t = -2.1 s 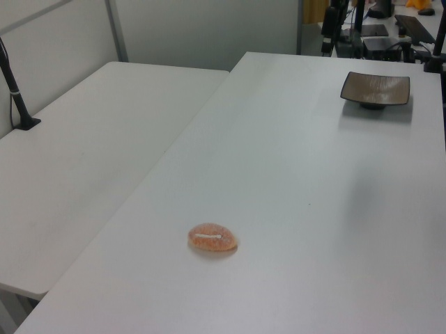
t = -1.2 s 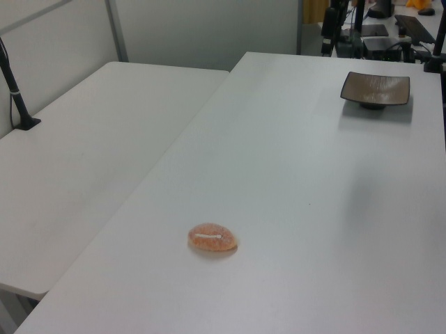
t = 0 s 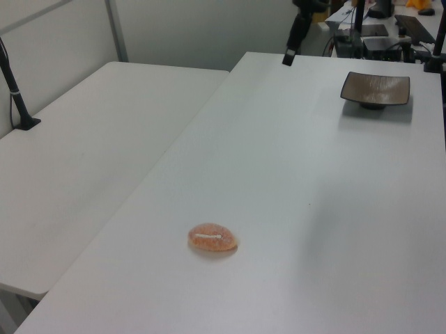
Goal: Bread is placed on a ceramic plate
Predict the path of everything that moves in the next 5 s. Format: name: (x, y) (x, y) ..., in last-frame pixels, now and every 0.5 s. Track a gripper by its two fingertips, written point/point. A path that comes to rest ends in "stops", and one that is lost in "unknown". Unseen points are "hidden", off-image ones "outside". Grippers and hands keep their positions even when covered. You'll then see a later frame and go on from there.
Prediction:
oval bread roll: (213, 237) (213, 237) (213, 237) (213, 237) (213, 237) (213, 237) (213, 237) (211, 232) (210, 201) (234, 139) (287, 84)
gripper: (292, 55)/(286, 66) (257, 84)/(245, 94) (232, 134)/(214, 147) (217, 179)/(200, 194) (215, 209)/(200, 228) (215, 219)/(201, 241) (217, 226)/(205, 249) (212, 238)/(208, 247) (205, 206)/(201, 213) (230, 139)/(225, 143) (286, 87)/(283, 91)

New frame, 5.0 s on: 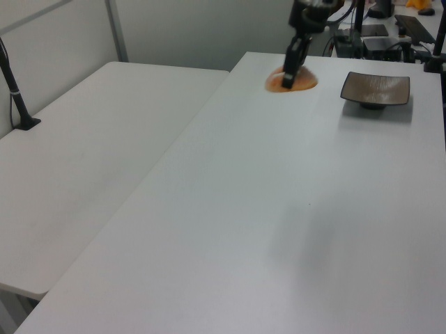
oval bread roll: (291, 79) (337, 47) (356, 43) (367, 55) (373, 77) (373, 89) stops
gripper: (290, 84)/(287, 87) (337, 51)/(337, 54) (362, 38)/(363, 40) (369, 60)/(369, 63) (373, 79)/(372, 84) (374, 89)/(373, 97) (374, 77)/(372, 88) (379, 21)/(378, 27) (371, 5)/(366, 10) (356, 25)/(349, 32) (341, 47)/(336, 58)

